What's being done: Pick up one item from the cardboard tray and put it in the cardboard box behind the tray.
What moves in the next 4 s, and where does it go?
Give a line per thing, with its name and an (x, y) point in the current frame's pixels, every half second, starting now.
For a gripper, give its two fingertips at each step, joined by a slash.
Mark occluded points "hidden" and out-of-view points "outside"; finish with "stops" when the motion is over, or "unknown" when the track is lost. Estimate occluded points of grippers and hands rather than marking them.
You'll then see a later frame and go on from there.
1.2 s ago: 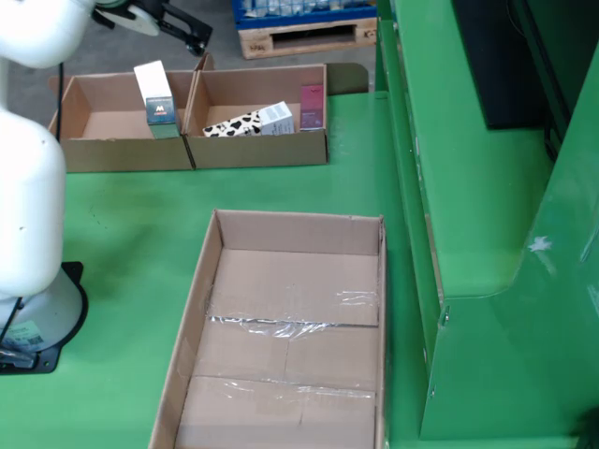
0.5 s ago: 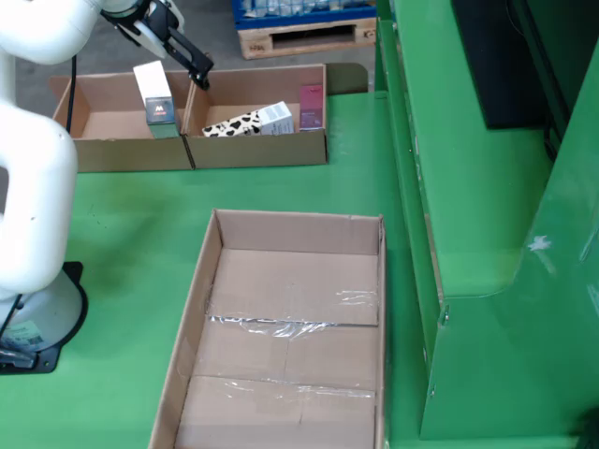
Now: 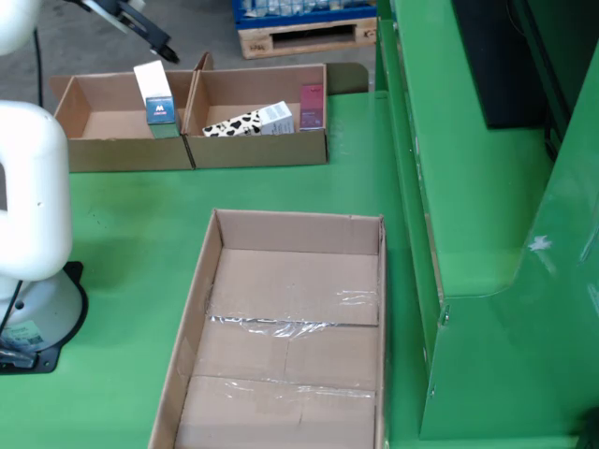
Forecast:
robot's right gripper: (115, 26)/(168, 66) outside/(123, 49) (56, 23)/(117, 82) (37, 42)/(93, 114) (38, 67)/(86, 147) (30, 67)/(84, 146) stops

